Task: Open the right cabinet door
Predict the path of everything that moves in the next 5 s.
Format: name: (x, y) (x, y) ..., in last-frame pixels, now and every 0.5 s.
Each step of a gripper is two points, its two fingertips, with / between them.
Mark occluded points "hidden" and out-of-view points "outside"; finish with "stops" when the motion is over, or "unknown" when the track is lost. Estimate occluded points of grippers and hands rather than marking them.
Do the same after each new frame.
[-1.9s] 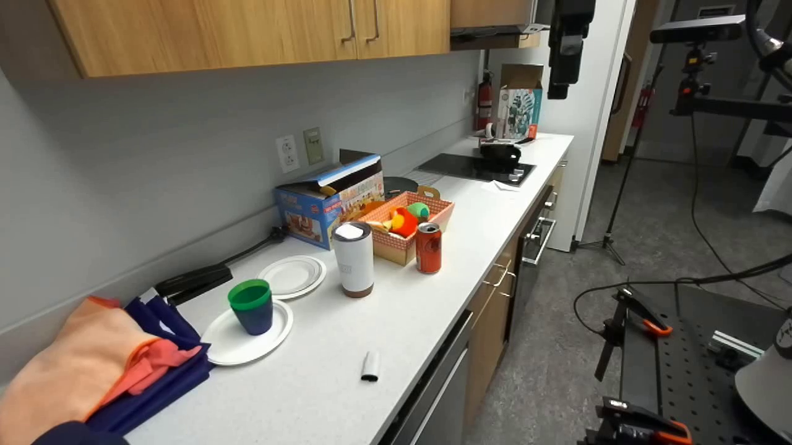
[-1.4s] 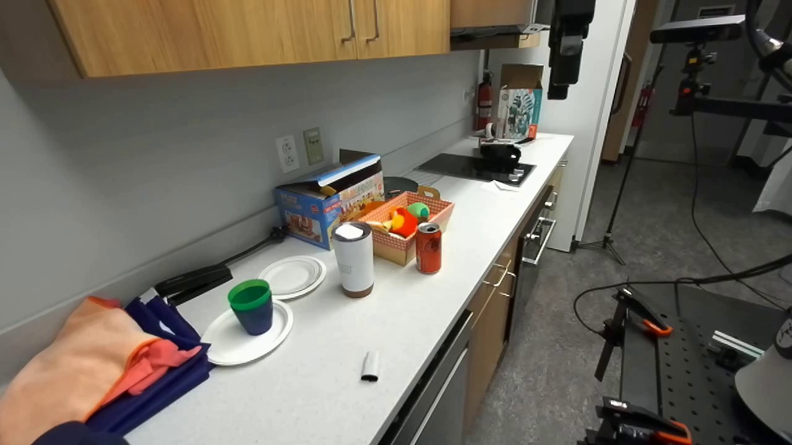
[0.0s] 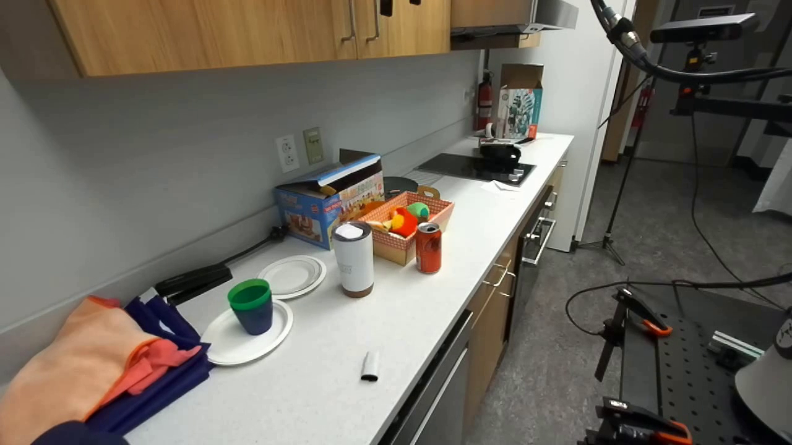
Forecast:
wooden cabinet door: (403, 27) (403, 27) (403, 27) (403, 27) (403, 27) (403, 27) (403, 27) (406, 27) (412, 27) (417, 27) (443, 27)
black robot gripper: (386, 15)/(415, 4) (386, 13)/(415, 3) (396, 20)/(426, 7) (392, 21)/(422, 9) (387, 19)/(414, 9) (379, 16)/(401, 5) (372, 12)/(388, 2) (374, 9)/(386, 0) (388, 9)/(397, 1) (402, 8)/(407, 2) outside

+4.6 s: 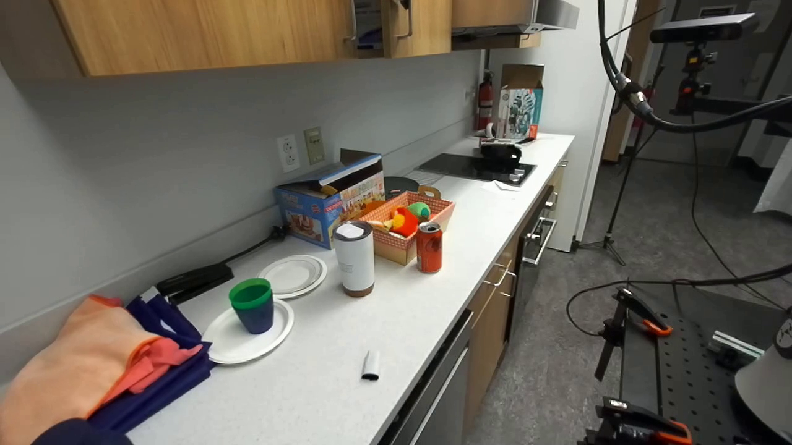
wooden cabinet door: (418, 27) (449, 26) (468, 26) (472, 26) (473, 26) (473, 26) (473, 26) (487, 26) (505, 25) stops
black robot gripper: (405, 7)/(410, 2) outside outside outside (514, 12)/(519, 10) outside outside outside outside outside outside

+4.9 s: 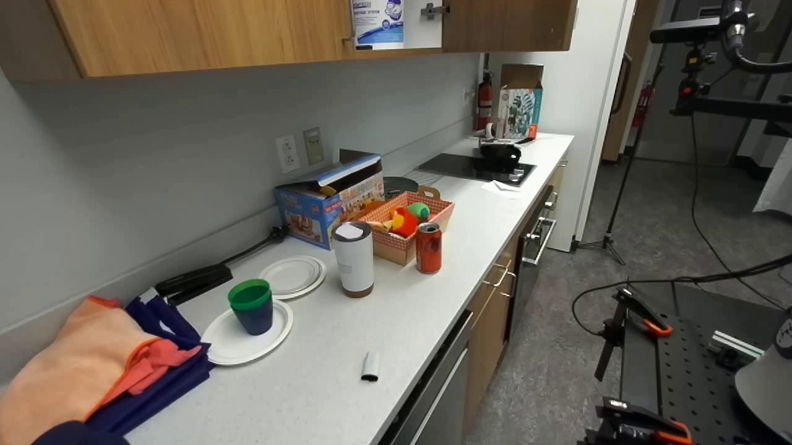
wooden cabinet door: (509, 25) (509, 25) (509, 25) (514, 25) (525, 25) stops

